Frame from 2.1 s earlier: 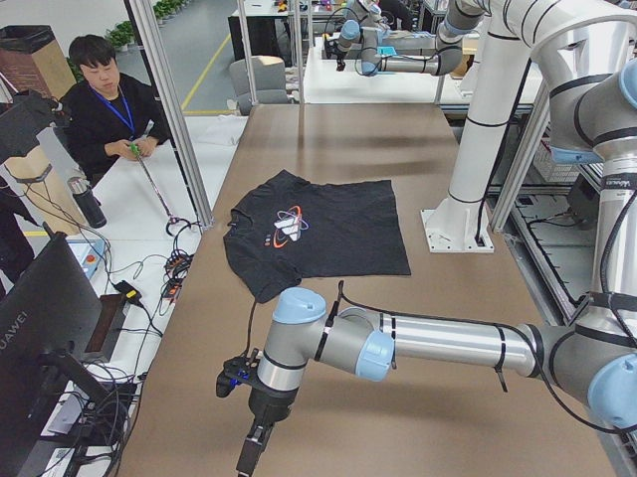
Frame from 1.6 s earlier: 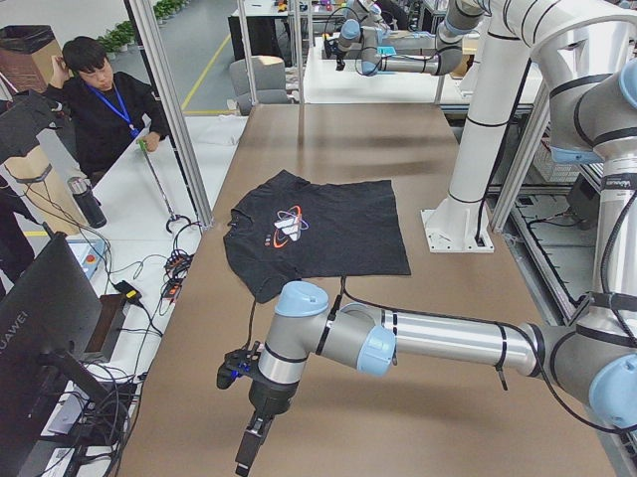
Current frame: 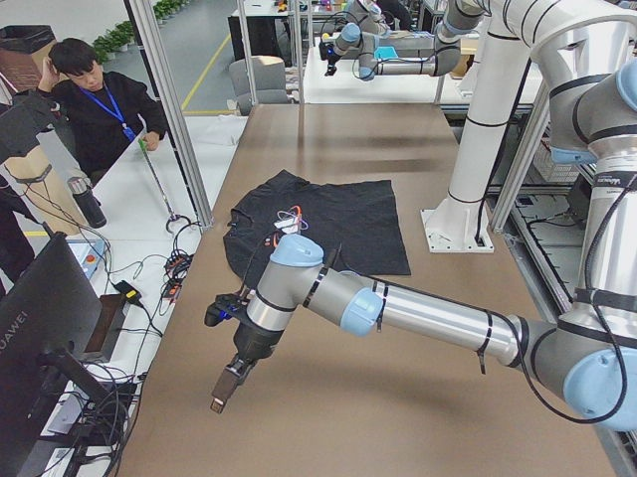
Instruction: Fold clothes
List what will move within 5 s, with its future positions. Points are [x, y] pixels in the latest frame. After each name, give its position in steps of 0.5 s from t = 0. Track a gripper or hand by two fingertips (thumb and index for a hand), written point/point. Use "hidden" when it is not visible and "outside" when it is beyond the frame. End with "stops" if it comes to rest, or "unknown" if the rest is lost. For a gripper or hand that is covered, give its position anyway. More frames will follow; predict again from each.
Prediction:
left gripper: [215, 412]/[218, 408] [221, 375]/[224, 371] [226, 337]/[229, 333] [233, 313]/[236, 309] [240, 310]/[243, 306] [247, 306]/[250, 303] [251, 296]/[253, 293] [243, 265]/[245, 263] [247, 240]/[249, 238] [253, 230]/[255, 228] [257, 228]/[259, 226]
right gripper: [325, 77]/[328, 76] [311, 107]/[314, 105] [296, 137]/[299, 135] [287, 156]/[290, 154] stops
hand on the left: [55, 69]/[52, 58] [56, 69]/[53, 58] [57, 70]/[54, 59] [62, 84]/[59, 75] [72, 119]/[72, 116] [83, 154]/[84, 156] [91, 180]/[94, 186] stops

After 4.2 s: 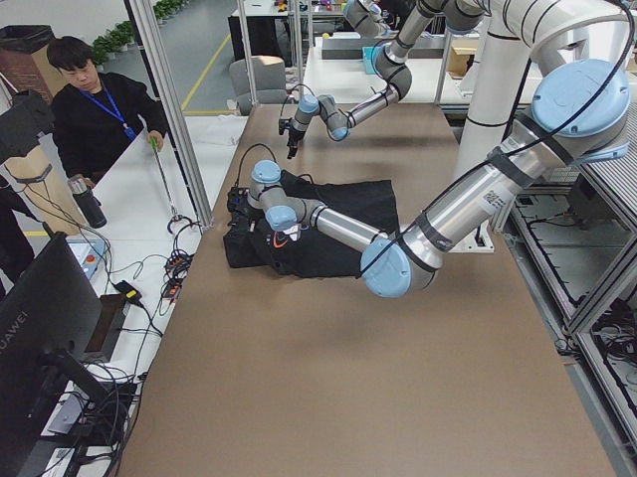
left gripper: [251, 232]/[253, 230] [255, 230]/[257, 228] [259, 228]/[261, 226] [262, 226]/[264, 224] [263, 226]/[265, 224] [263, 226]/[265, 224] [264, 226]/[266, 223] [265, 226]/[267, 222] [262, 228]/[264, 224] [258, 229]/[260, 225] [257, 233]/[259, 229]
right gripper: [288, 159]/[291, 157] [288, 160]/[291, 158] [289, 161]/[292, 159] [290, 162]/[293, 160] [287, 166]/[290, 164] [285, 171]/[287, 169] [285, 171]/[286, 169] [284, 172]/[285, 170] [278, 175]/[279, 173] [271, 178]/[273, 176] [278, 190]/[280, 188]

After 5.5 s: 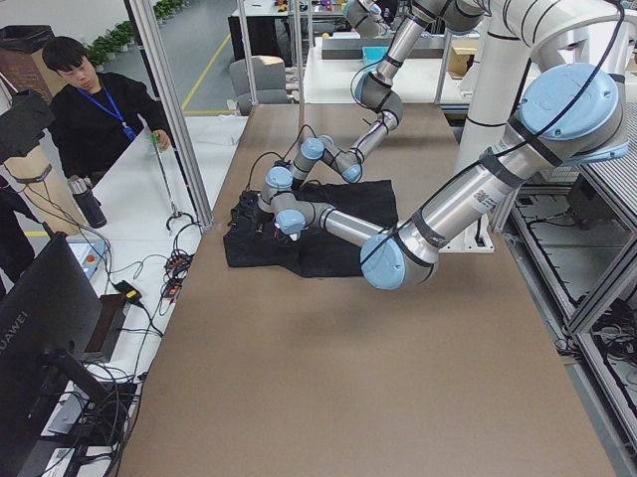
left gripper: [257, 237]/[259, 234] [269, 237]/[271, 233] [285, 239]/[287, 235] [318, 249]/[319, 245] [360, 264]/[360, 259] [402, 279]/[400, 274] [411, 281]/[409, 276] [409, 279]/[408, 274] [407, 276]/[407, 272] stops
right gripper: [286, 203]/[288, 201] [295, 194]/[298, 192] [304, 185]/[307, 183] [322, 179]/[325, 178] [345, 176]/[348, 174] [368, 172]/[371, 170] [374, 171]/[377, 169] [374, 171]/[377, 169] [374, 171]/[377, 169] [375, 172]/[378, 170] [381, 177]/[383, 175]

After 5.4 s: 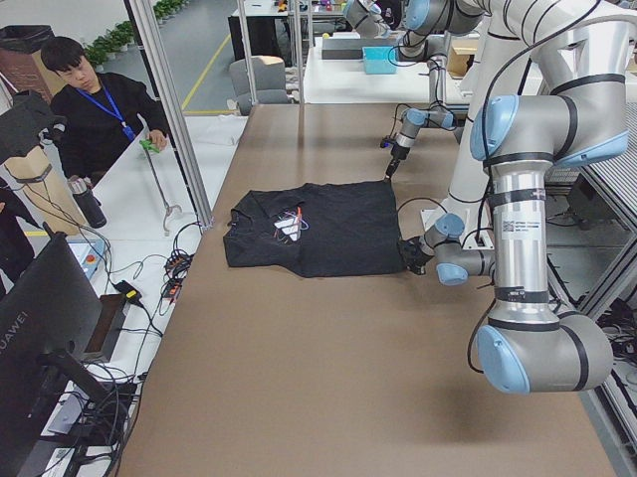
black printed T-shirt: [315, 230] [314, 228] [314, 227] [319, 226] [334, 223] [349, 221] [353, 220] [346, 220] [341, 221] [336, 221] [332, 222]
left gripper: [406, 270]/[406, 268] [405, 260]/[405, 258] [403, 251]/[403, 249] [403, 239]/[403, 237] [406, 225]/[406, 222] [409, 211]/[410, 208] [396, 207]/[397, 205] [367, 215]/[369, 213] [341, 220]/[343, 218] [316, 224]/[318, 222] [296, 229]/[298, 227]
right gripper: [385, 181]/[387, 179] [385, 179]/[387, 177] [384, 176]/[386, 174] [391, 171]/[393, 169] [408, 160]/[410, 158] [426, 149]/[428, 147] [416, 144]/[418, 142] [381, 143]/[383, 141] [358, 147]/[360, 145] [344, 154]/[346, 153] [332, 161]/[334, 160]

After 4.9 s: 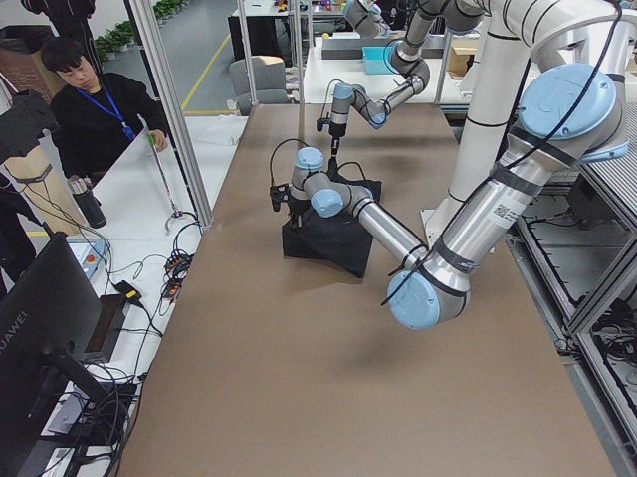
black printed T-shirt: [332, 222] [332, 223] [332, 225] [331, 226] [331, 226] [331, 226] [331, 226] [331, 225] [323, 223] [316, 222] [309, 220]
left gripper: [297, 228]/[299, 226] [294, 234]/[297, 231] [291, 240]/[294, 237] [306, 253]/[309, 249] [333, 271]/[334, 266] [354, 284]/[354, 278] [354, 281]/[355, 277] [353, 277]/[354, 275] [320, 268]/[321, 265] [287, 258]/[288, 256] [253, 249]/[255, 247]
right gripper: [332, 160]/[334, 159] [328, 164]/[331, 162] [324, 168]/[327, 166] stops

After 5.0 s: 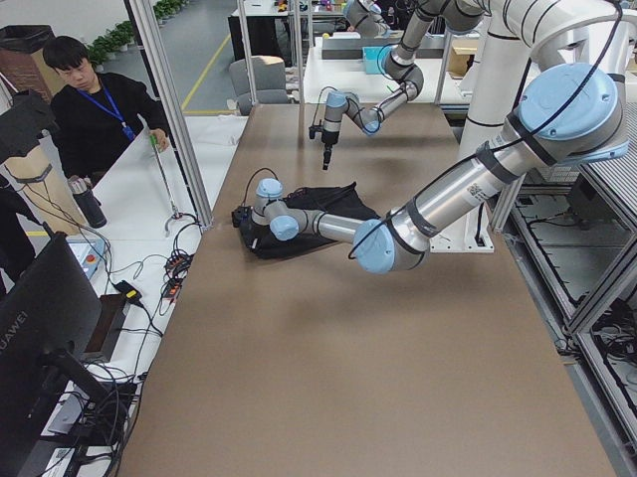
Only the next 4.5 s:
left gripper: [253, 248]/[255, 246] [247, 238]/[249, 236] [240, 233]/[242, 230] [232, 237]/[235, 233] [232, 238]/[235, 234] [235, 241]/[238, 237] [238, 243]/[241, 239] stops
right gripper: [323, 170]/[326, 168] [323, 171]/[326, 169] [323, 173]/[326, 171] [322, 177]/[325, 176] [323, 179]/[326, 178] [326, 183]/[329, 181] [329, 187]/[332, 185] [334, 188]/[337, 186] [340, 187]/[343, 185] [344, 187]/[347, 185]

